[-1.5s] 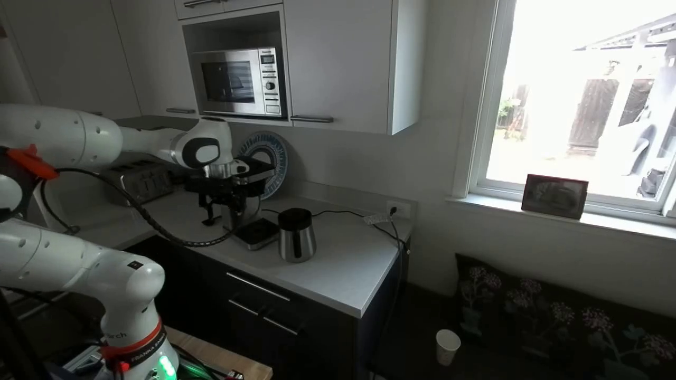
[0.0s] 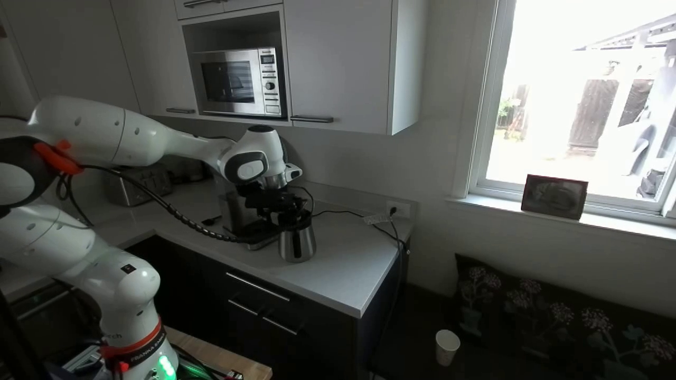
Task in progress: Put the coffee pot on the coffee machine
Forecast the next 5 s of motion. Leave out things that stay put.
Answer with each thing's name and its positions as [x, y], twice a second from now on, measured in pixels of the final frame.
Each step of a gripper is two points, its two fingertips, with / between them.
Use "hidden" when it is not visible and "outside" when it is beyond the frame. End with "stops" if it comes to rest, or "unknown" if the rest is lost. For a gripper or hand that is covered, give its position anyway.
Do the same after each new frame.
gripper: [297, 225]/[272, 226] [302, 234]/[277, 234] [306, 234]/[282, 235] [307, 236]/[283, 235] [305, 233]/[282, 233] [303, 235]/[291, 235] [306, 235]/[291, 235] [305, 234]/[295, 234] [299, 237]/[298, 237] [296, 236]/[296, 236] [291, 233]/[291, 233]

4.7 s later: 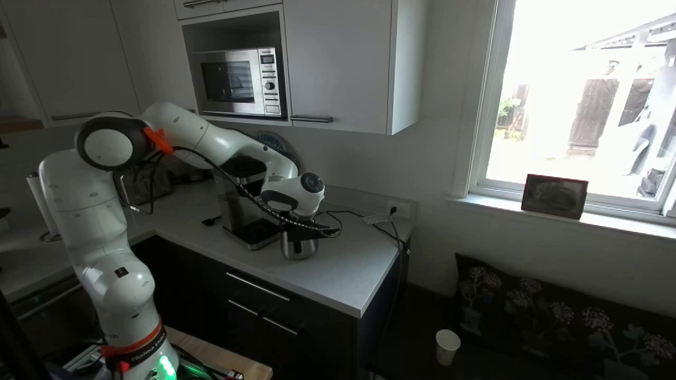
gripper: [294, 234]/[294, 234] [289, 232]/[289, 232] [289, 230]/[289, 230] [287, 227]/[287, 227] [296, 229]/[294, 229] [303, 229]/[294, 231] [306, 224]/[292, 226] [305, 227]/[293, 229] [302, 229]/[293, 230] [301, 229]/[293, 230] [297, 226]/[290, 227]

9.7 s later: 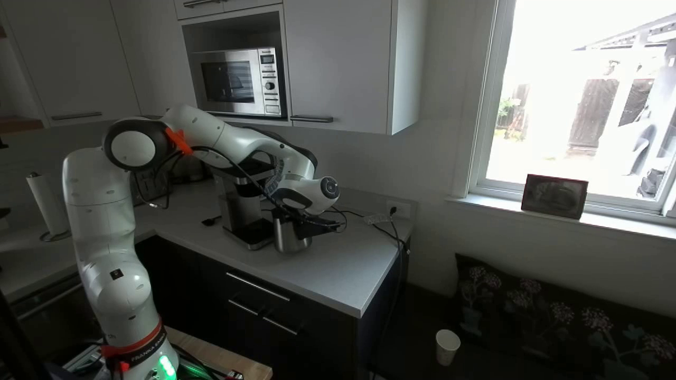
steel coffee pot with black lid: [290, 228] [292, 232] [293, 233] [294, 233] [294, 232] [292, 231] [285, 230] [285, 228] [286, 224] [284, 219] [280, 218]
gripper: [292, 223]/[292, 223] [296, 230]/[296, 230] [297, 235]/[297, 235] [305, 231]/[293, 232] [304, 227]/[291, 229] [300, 227]/[293, 228] [293, 225]/[285, 226] [294, 223]/[286, 224] [295, 218]/[288, 220] [293, 214]/[285, 215] [290, 212]/[283, 213]

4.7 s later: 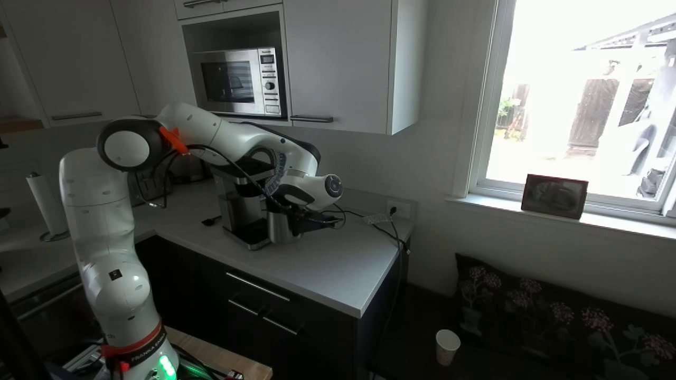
steel coffee pot with black lid: [283, 218] [279, 218] [275, 217] [270, 217] [264, 215] [260, 214] [259, 214] stops
gripper: [292, 213]/[285, 214] [289, 211]/[282, 212] [285, 211]/[278, 212] [280, 211]/[273, 212] [275, 210]/[268, 211] [271, 209]/[264, 210] [270, 209]/[263, 210] stops

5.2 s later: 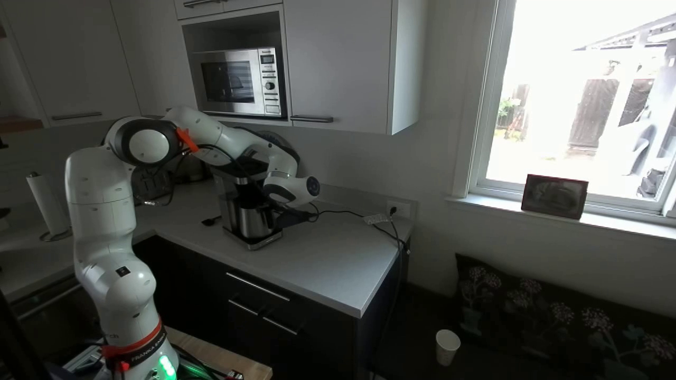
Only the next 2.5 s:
gripper: [268, 210]/[257, 213] [275, 210]/[257, 214] [276, 211]/[259, 217] [280, 209]/[263, 216] [285, 200]/[266, 206] [281, 197]/[260, 201]

